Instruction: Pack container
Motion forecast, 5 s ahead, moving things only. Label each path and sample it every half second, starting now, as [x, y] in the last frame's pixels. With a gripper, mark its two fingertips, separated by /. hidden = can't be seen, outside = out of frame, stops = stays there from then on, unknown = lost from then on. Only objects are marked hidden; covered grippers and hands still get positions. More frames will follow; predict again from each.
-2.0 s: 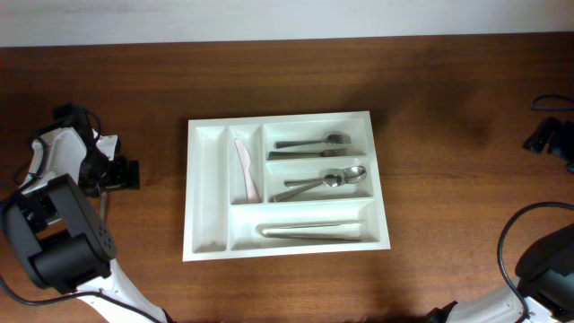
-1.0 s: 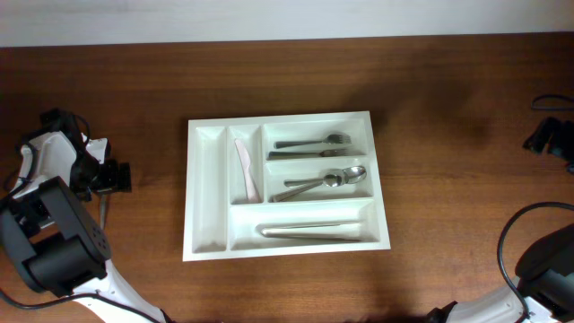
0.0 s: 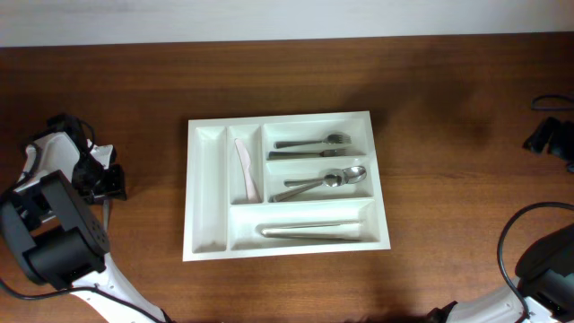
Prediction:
small metal teaspoon: [106, 200] [110, 202] [115, 201] [126, 158] [191, 152] [205, 171] [206, 185] [214, 189] stops
robot's left gripper: [105, 202]/[125, 198] [110, 201]/[120, 200] [115, 200]/[115, 200] [121, 156]/[121, 156] [202, 138]/[202, 138] [201, 161]/[201, 161] [194, 169]/[204, 167] [141, 165]/[186, 162] [49, 188]/[93, 168] [47, 198]/[89, 181] [62, 206]/[101, 192]

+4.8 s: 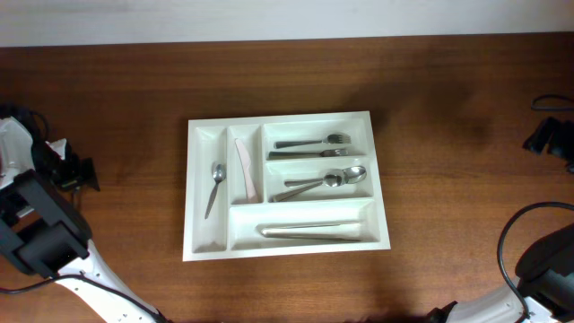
small metal teaspoon: [75, 209] [75, 209] [75, 209] [75, 209] [76, 209] [84, 206] [94, 201] [96, 200] [97, 199] [99, 195] [100, 193]
robot's left gripper: [59, 205]/[99, 189] [63, 206]/[100, 194] [68, 207]/[105, 196] [66, 207]/[103, 195] [69, 203]/[98, 194] [75, 201]/[92, 196] [75, 201]/[92, 196] [83, 190]/[105, 183] [92, 180]/[110, 174] [95, 167]/[118, 166] [95, 162]/[119, 165]

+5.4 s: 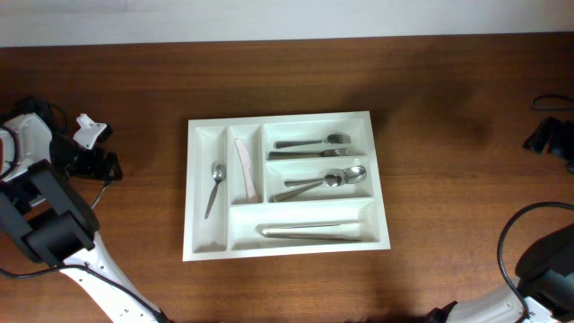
small metal teaspoon: [100, 193] [100, 193] [100, 193] [100, 193] [100, 193] [100, 194] [100, 195] [100, 195] [100, 195] [106, 191] [114, 174]
robot's left gripper: [94, 173]/[122, 177] [90, 164]/[119, 175] [99, 172]/[122, 182] [113, 169]/[130, 176] [110, 171]/[125, 179] [103, 175]/[117, 182] [104, 177]/[115, 182] [107, 177]/[114, 180] [108, 176]/[115, 180] [112, 174]/[119, 177] [122, 161]/[129, 164]

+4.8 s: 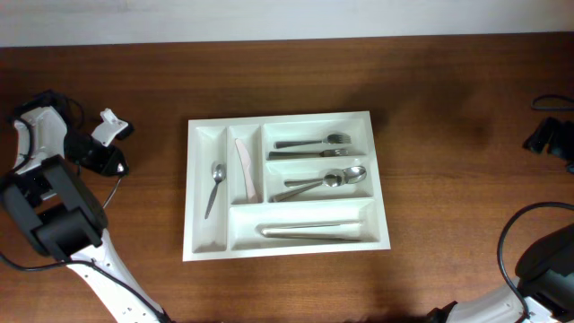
small metal teaspoon: [114, 187] [114, 154] [136, 140] [162, 141] [185, 145] [197, 150] [211, 159] [217, 162] stops
robot's left gripper: [121, 168]/[128, 171] [113, 132]/[121, 134] [129, 104]/[135, 105] [163, 106]/[168, 105] [199, 115]/[204, 116] [194, 123]/[201, 122] [193, 126]/[204, 124] [177, 120]/[206, 116] [106, 111]/[132, 103] [31, 115]/[94, 123] [103, 226]/[168, 230]

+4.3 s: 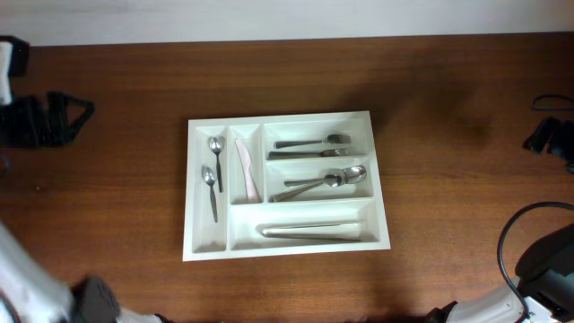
robot's left gripper: [41, 101]/[90, 104] [77, 197]/[149, 209] [113, 236]/[174, 234] [134, 212]/[189, 229] [158, 186]/[200, 216] [140, 166]/[196, 174] [133, 181]/[188, 182] [134, 200]/[185, 197] [141, 206]/[190, 204] stops

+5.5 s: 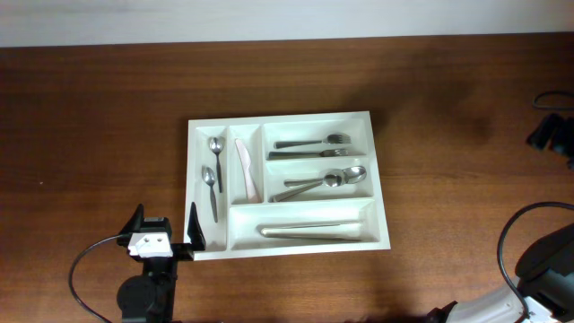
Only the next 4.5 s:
robot's right gripper: [530, 139]/[570, 160] [541, 59]/outside [475, 98]/[537, 91] [420, 192]/[483, 173] [408, 196]/[467, 181] [407, 196]/[464, 183] [391, 204]/[440, 191] [388, 206]/[435, 193] stops

